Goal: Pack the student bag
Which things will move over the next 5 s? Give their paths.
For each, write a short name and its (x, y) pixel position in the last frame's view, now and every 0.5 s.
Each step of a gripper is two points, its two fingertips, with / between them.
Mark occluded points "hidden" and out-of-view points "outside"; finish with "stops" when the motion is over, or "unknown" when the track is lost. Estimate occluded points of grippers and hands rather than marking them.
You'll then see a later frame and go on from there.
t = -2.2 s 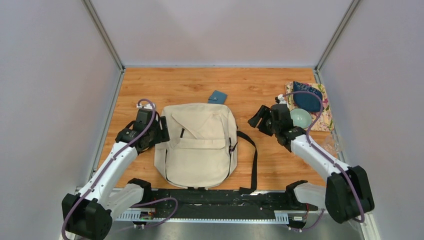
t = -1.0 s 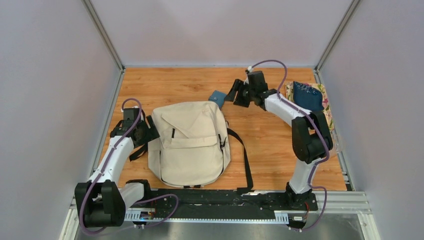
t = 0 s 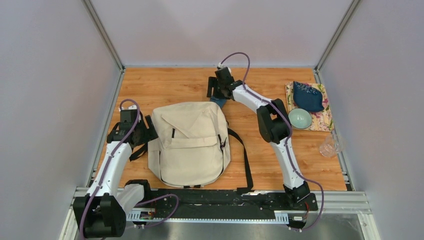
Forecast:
small blue wallet: (218, 101) (233, 114) (247, 138) (251, 145) (249, 145) (246, 145) (244, 146) (247, 137) (235, 133) (218, 137) (213, 137)
robot's left gripper: (141, 142)/(156, 135) (141, 142)/(156, 135) (146, 141)/(161, 135) (171, 136)/(184, 134) (182, 136)/(194, 136) (185, 140)/(197, 140) (185, 140)/(197, 140) (183, 139)/(196, 138) (194, 131)/(204, 130) (202, 132)/(208, 131) (207, 132)/(208, 132)
robot's right gripper: (210, 95)/(222, 96) (231, 102)/(243, 105) (241, 134)/(254, 138) (257, 135)/(270, 141) (255, 142)/(260, 144) (253, 141)/(255, 143) (249, 144)/(251, 145) (255, 140)/(255, 140) (241, 135)/(241, 135) (226, 136)/(226, 136) (222, 136)/(222, 136)

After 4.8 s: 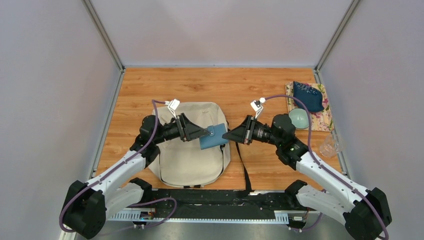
small blue wallet: (214, 137) (211, 137) (206, 131) (205, 131) (204, 130) (205, 130) (219, 132) (232, 135) (236, 136) (240, 136) (237, 140)
robot's left gripper: (206, 132)/(209, 132) (205, 132)/(205, 132) (198, 127)/(198, 127) (197, 127)/(197, 127) (196, 127)/(196, 127) (196, 127)/(196, 127) (188, 122)/(197, 119) (180, 137)/(192, 134) (181, 135)/(193, 132) (183, 135)/(192, 133) (187, 133)/(187, 133)
robot's right gripper: (223, 135)/(223, 135) (227, 134)/(235, 137) (213, 149)/(222, 151) (202, 137)/(209, 139) (201, 134)/(205, 135) (202, 132)/(202, 132) (219, 133)/(220, 133) (233, 138)/(234, 138) (236, 140)/(237, 140) stops

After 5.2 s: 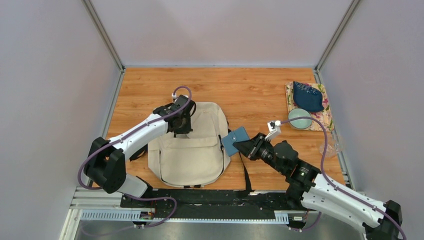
cream canvas backpack: (189, 145) (189, 145) (189, 145) (189, 144) (189, 144) (191, 143) (198, 139) stops
small blue wallet: (235, 141) (213, 149) (193, 147) (192, 147) (193, 145) (197, 139) hidden (202, 133) (206, 131) hidden hidden
robot's left gripper: (188, 132)/(188, 132) (187, 126)/(187, 126) (186, 126)/(186, 126) (186, 125)/(186, 125) (187, 125)/(187, 125) (190, 126)/(190, 126) (193, 124)/(193, 124) (193, 127)/(193, 127) stops
robot's right gripper: (234, 144)/(235, 144) (212, 151)/(213, 152) (193, 148)/(193, 148) (192, 149)/(192, 149) (193, 146)/(193, 146) (198, 134)/(198, 135) (200, 122)/(200, 123) (201, 127)/(208, 131) (210, 136)/(211, 136) (201, 127)/(201, 128) (198, 125)/(199, 125)

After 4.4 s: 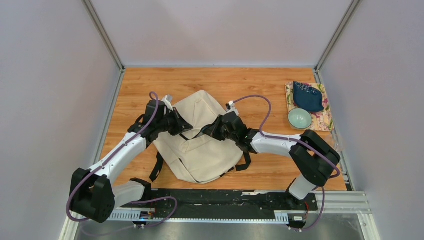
robot's left gripper: (193, 127)/(193, 127) (191, 127)/(191, 127) (191, 128)/(191, 128) (191, 128)/(191, 128) (191, 128)/(191, 128) (190, 128)/(190, 128) (188, 135)/(194, 132) (178, 131)/(188, 126) (172, 154)/(183, 148) (176, 154)/(185, 146) (180, 149)/(181, 149)
robot's right gripper: (204, 131)/(205, 131) (196, 124)/(196, 124) (203, 126)/(203, 126) (202, 132)/(202, 132) (200, 133)/(200, 133) (197, 126)/(197, 126) (210, 126)/(213, 126) (198, 120)/(202, 120) (201, 130)/(204, 130) (199, 125)/(203, 125) (191, 138)/(194, 136)

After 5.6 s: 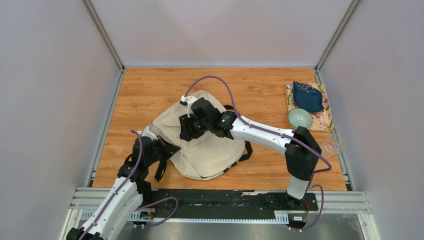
cream canvas backpack: (199, 137) (199, 137) (199, 137) (199, 137) (199, 137) (198, 138) (197, 139) (197, 140) (201, 142) (206, 145) (206, 146)
robot's left gripper: (179, 147)/(179, 147) (178, 145)/(178, 145) (178, 145)/(178, 145) (177, 146)/(177, 146) (177, 146)/(177, 146) (175, 146)/(175, 146) (172, 149)/(172, 149) (172, 149)/(172, 149) (174, 150)/(174, 150) (176, 145)/(176, 145) (171, 145)/(178, 143)
robot's right gripper: (181, 137)/(188, 133) (181, 142)/(188, 136) (181, 139)/(188, 132) (182, 135)/(186, 131) (184, 132)/(184, 132) (196, 129)/(196, 129) (213, 124)/(213, 124) (225, 121)/(225, 121) (230, 124)/(230, 124) (240, 128)/(240, 128) (246, 124)/(258, 126)

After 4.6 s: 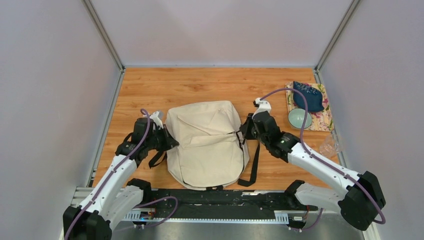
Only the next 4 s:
cream canvas backpack: (207, 145) (206, 146) (205, 146) (207, 141) (207, 130) stops
robot's left gripper: (177, 143)/(177, 143) (168, 146)/(178, 143) (174, 161)/(183, 159) (184, 153)/(191, 149) (182, 139)/(192, 135) (160, 137)/(173, 132) (147, 145)/(162, 139) (144, 147)/(159, 142) (143, 147)/(159, 142)
robot's right gripper: (242, 127)/(242, 127) (242, 130)/(255, 132) (239, 152)/(250, 154) (230, 146)/(241, 149) (232, 131)/(243, 134) (249, 136)/(263, 139) (256, 131)/(274, 132) (261, 126)/(280, 126) (257, 126)/(276, 125)

